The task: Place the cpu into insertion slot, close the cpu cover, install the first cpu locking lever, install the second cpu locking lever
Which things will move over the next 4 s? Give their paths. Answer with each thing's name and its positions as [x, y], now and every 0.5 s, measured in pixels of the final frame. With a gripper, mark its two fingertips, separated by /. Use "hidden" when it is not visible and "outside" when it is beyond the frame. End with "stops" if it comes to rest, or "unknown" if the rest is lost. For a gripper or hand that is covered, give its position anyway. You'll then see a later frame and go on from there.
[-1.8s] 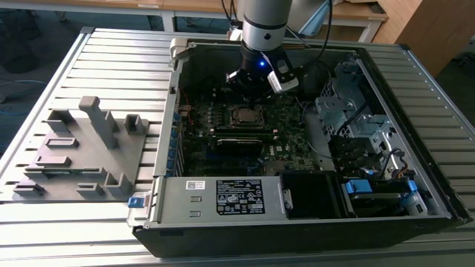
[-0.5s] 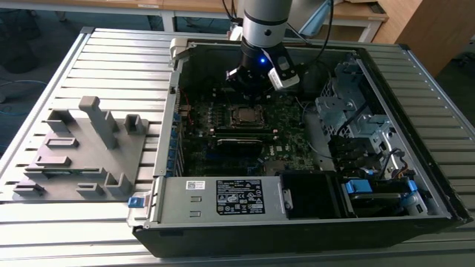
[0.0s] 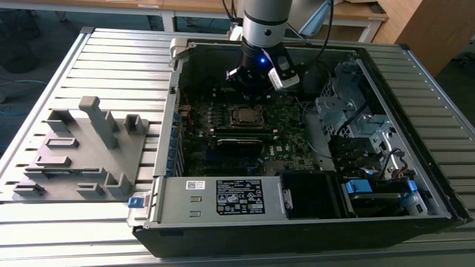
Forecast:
gripper: [251, 104]/[251, 104] [251, 104]/[251, 104] [251, 104]/[251, 104] [247, 104]/[247, 104] [243, 104]/[243, 104] stops

